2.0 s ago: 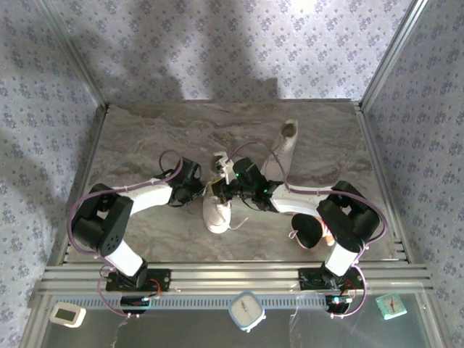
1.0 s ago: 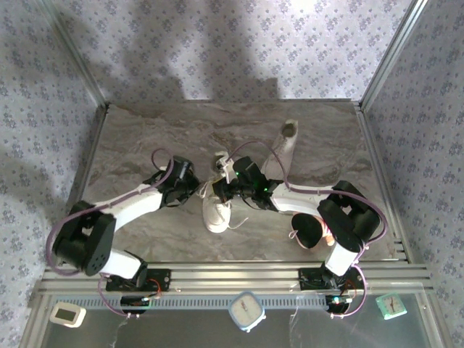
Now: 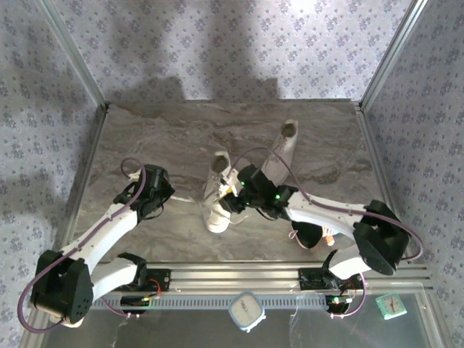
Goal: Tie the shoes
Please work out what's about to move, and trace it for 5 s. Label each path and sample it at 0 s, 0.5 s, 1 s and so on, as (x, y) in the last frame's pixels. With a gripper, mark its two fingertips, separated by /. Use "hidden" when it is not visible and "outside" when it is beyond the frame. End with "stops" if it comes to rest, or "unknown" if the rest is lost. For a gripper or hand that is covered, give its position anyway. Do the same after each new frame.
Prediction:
white shoelace: (210, 202) (210, 201) (210, 201) (215, 190) (220, 180) (220, 181) (220, 180) (219, 180) (217, 184) stops
robot's left gripper: (166, 190)/(166, 190) (167, 191)/(167, 191) (168, 191)/(168, 191) (165, 178)/(165, 178) (149, 168)/(149, 168) (127, 182)/(127, 182) (105, 192)/(105, 192) (82, 202)/(82, 202) (97, 192)/(97, 192) (117, 191)/(126, 183) (189, 172)/(206, 179)
robot's right gripper: (221, 200)/(227, 193) (230, 223)/(235, 214) (228, 222)/(230, 220) (246, 193)/(247, 192) (287, 172)/(288, 172) (315, 168)/(315, 168) (330, 168)/(330, 168) (325, 173)/(325, 173) (307, 168)/(307, 168) (256, 155)/(256, 155) (259, 138)/(259, 138)

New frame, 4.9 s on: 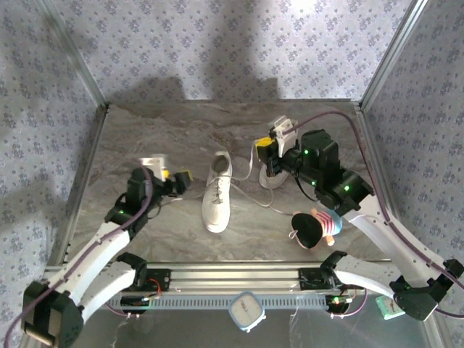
white shoelace: (217, 183) (218, 182) (218, 181) (215, 185) (214, 186) (214, 183) (215, 179) (216, 175) (216, 174) (216, 174) (215, 182)
robot's left gripper: (168, 172)/(186, 172) (224, 169)/(238, 185) (238, 169)/(239, 171) (219, 161)/(219, 161) (210, 165)/(210, 165) (211, 171)/(211, 171) (215, 170)/(217, 171) (222, 165)/(230, 168) (226, 170)/(232, 174) (224, 170)/(228, 173) (220, 167)/(220, 167)
robot's right gripper: (257, 144)/(257, 144) (257, 135)/(258, 134) (263, 134)/(263, 134) (260, 175)/(261, 175) (250, 190)/(250, 190) (270, 173)/(271, 173) (271, 152)/(271, 152) (255, 118)/(255, 118) (255, 110)/(255, 110) (257, 111)/(257, 111) (264, 142)/(264, 142)

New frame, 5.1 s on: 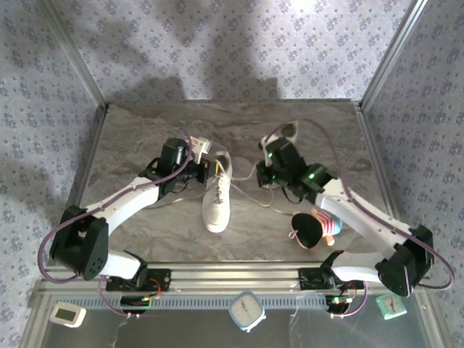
white shoelace: (215, 184) (216, 193) stops
robot's right gripper: (260, 166)/(260, 166) (246, 195)/(257, 190) (202, 224)/(208, 212) (161, 217)/(165, 204) (140, 218)/(144, 204) (144, 217)/(146, 211) (171, 226)/(171, 226) (175, 215)/(176, 212) (148, 230)/(151, 215) (142, 230)/(147, 216) (148, 225)/(150, 219)

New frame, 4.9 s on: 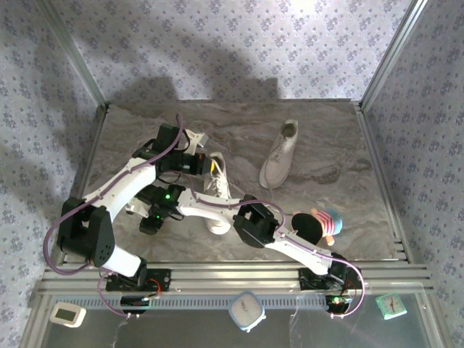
white shoelace: (216, 194) (216, 195) (221, 195) (228, 190) (227, 186) (223, 185) (223, 187) (224, 188) (224, 190) (222, 194) (220, 196)
robot's left gripper: (214, 167)/(214, 167) (214, 168)/(214, 168) (215, 169)/(215, 169) (216, 172)/(216, 172) (219, 175)/(219, 175) (218, 184)/(218, 184) (217, 185)/(217, 185) (217, 189)/(217, 189) (220, 183)/(220, 183) (223, 178)/(223, 178) (225, 176)/(225, 176)
robot's right gripper: (146, 229)/(150, 218) (161, 233)/(161, 233) (190, 209)/(190, 209) (231, 158)/(231, 158) (224, 127)/(224, 127) (199, 134)/(199, 134) (178, 147)/(178, 147) (171, 175)/(175, 172) (219, 148)/(228, 143) (208, 210)/(215, 197) (179, 219)/(182, 207)

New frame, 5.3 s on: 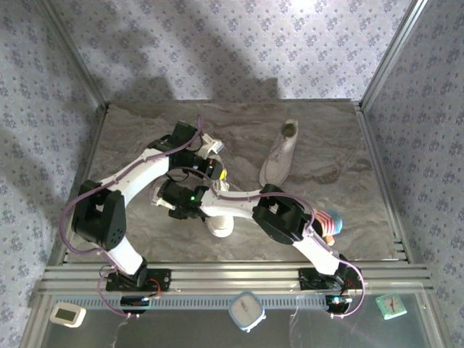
white shoelace: (220, 195) (220, 195) (221, 194) (221, 195) (222, 196) (225, 197) (227, 198) (228, 199) (229, 197) (229, 195) (229, 192)
robot's right gripper: (176, 208)/(180, 197) (177, 210)/(182, 200) (180, 204)/(182, 200) (181, 210)/(181, 210) (180, 208)/(180, 208) (199, 209)/(199, 209) (232, 218)/(232, 218) (225, 242)/(226, 242) (229, 222)/(229, 222) (246, 183)/(246, 183) (228, 161)/(228, 161)

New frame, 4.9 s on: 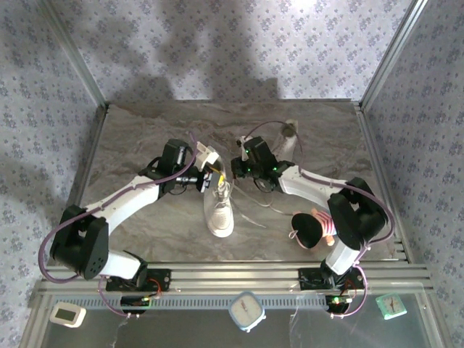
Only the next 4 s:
robot's right gripper: (233, 164)/(233, 164) (214, 156)/(214, 156) (212, 152)/(212, 152) (210, 152)/(210, 151) (203, 156)/(207, 155) (220, 150)/(228, 149) (234, 183)/(237, 183) (222, 185)/(226, 185) (218, 185)/(224, 186)

